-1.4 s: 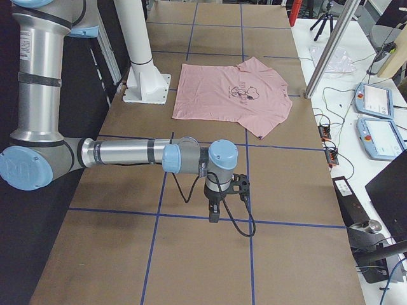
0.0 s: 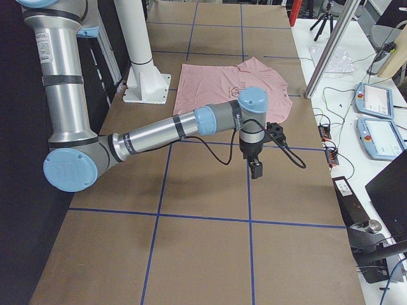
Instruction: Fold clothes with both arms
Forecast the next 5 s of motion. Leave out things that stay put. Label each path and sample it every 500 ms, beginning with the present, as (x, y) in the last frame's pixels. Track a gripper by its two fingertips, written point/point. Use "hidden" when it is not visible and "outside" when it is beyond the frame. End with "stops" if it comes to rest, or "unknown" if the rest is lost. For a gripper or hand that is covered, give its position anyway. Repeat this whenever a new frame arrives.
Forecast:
robot's left gripper: outside outside outside outside/(254, 1) stops
robot's right gripper: (246, 159)/(254, 177) (262, 141)/(272, 159) (275, 129)/(281, 145) (271, 121)/(273, 134) (264, 129)/(265, 137) (262, 132)/(262, 139) (261, 133)/(262, 140) (260, 135)/(261, 141) (262, 134)/(262, 134) (265, 120)/(265, 120) (262, 107)/(262, 107)

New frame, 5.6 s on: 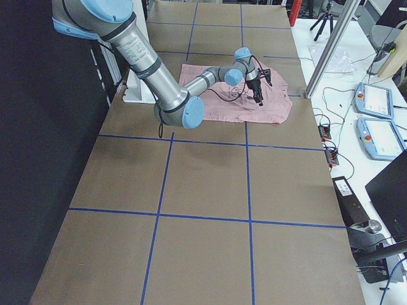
robot's left gripper: outside/(254, 1) (258, 8)/(253, 13) (256, 28)/(255, 32) (254, 48)/(254, 52) (255, 53)/(255, 56) (254, 56)/(254, 59) (253, 58)/(253, 61) (252, 58)/(253, 61) (252, 58)/(252, 61) (253, 60)/(253, 60) (254, 57)/(254, 57)
robot's right gripper: (262, 101)/(261, 106) (270, 94)/(271, 104) (278, 109)/(283, 122) (278, 114)/(284, 128) stops

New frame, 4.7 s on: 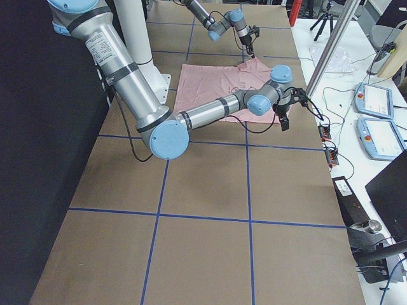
robot's left gripper: (253, 59)/(253, 59) (254, 56)/(254, 57) (257, 61)/(257, 61) (259, 68)/(259, 69) (253, 68)/(253, 73) (240, 57)/(238, 63) (220, 55)/(218, 60) (202, 58)/(201, 63) (191, 63)/(191, 67) (187, 64)/(187, 68) (186, 66)/(185, 68)
robot's right gripper: (278, 116)/(284, 130) (278, 116)/(284, 130) (278, 116)/(283, 130) (278, 116)/(283, 130) (277, 114)/(283, 128) (259, 100)/(260, 114) (212, 88)/(209, 102) (190, 92)/(186, 104) (185, 94)/(181, 106) stops

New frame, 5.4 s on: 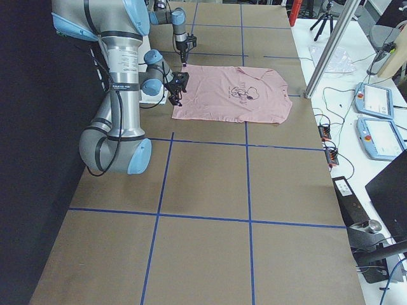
pink T-shirt: (232, 94) (232, 94) (232, 94) (232, 94) (232, 94) (232, 94) (232, 94) (232, 94) (233, 94) (228, 92) (223, 90)
robot's left gripper: (185, 66)/(185, 68) (185, 66)/(185, 68) (185, 67)/(185, 67) (184, 67)/(184, 67) (184, 68)/(184, 68) (184, 68)/(184, 68) (184, 68)/(184, 68) (184, 68)/(184, 68) (184, 68)/(184, 68) (184, 68)/(184, 68) (180, 59)/(180, 60)
robot's right gripper: (185, 93)/(181, 106) (185, 93)/(181, 106) (185, 93)/(181, 106) (181, 99)/(177, 110) (180, 108)/(176, 118) (179, 111)/(176, 120) (178, 113)/(175, 119) (178, 114)/(175, 119) (177, 115)/(176, 118) (178, 115)/(178, 116) (175, 101)/(175, 101)

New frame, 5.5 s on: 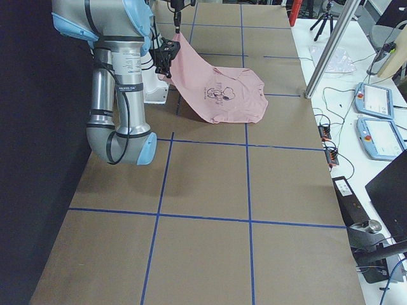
pink T-shirt: (217, 88) (222, 90) (227, 91) (233, 93) (236, 94) (238, 94) stops
robot's left gripper: (178, 35)/(178, 36) (193, 37)/(192, 37) (213, 41)/(213, 41) (230, 46)/(230, 46) (250, 56)/(250, 56) (259, 54)/(258, 59) (255, 47)/(253, 55) (233, 47)/(230, 53) (214, 61)/(213, 66) (212, 66)/(211, 71) (213, 67)/(212, 71)
robot's right gripper: (170, 78)/(170, 78) (187, 76)/(187, 76) (217, 85)/(217, 85) (236, 95)/(236, 95) (261, 111)/(261, 111) (273, 115)/(272, 122) (269, 106)/(269, 117) (262, 104)/(263, 116) (260, 102)/(261, 114) stops

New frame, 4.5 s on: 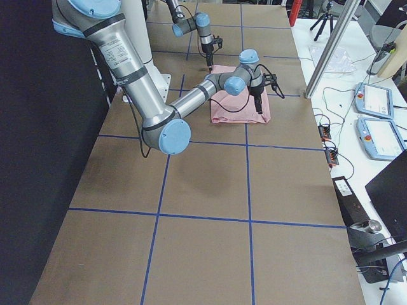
pink T-shirt: (240, 95) (240, 95) (240, 95) (239, 94) (239, 93) (239, 92) (243, 87) (249, 81) (254, 75) stops
robot's left gripper: (212, 67)/(211, 71) (213, 67)/(212, 71) (213, 67)/(213, 71) (213, 69)/(213, 71) (213, 70)/(213, 70) (219, 63)/(219, 63) (240, 52)/(240, 52) (266, 48)/(266, 49) (276, 48)/(276, 49) (274, 41)/(272, 48) (273, 39)/(271, 47)
robot's right gripper: (260, 101)/(260, 113) (260, 102)/(261, 114) (260, 102)/(261, 114) (260, 102)/(261, 114) (260, 102)/(260, 114) (260, 102)/(260, 114) (259, 101)/(260, 114) (259, 100)/(260, 112) (258, 97)/(259, 110) (252, 84)/(250, 95) (243, 78)/(239, 88)

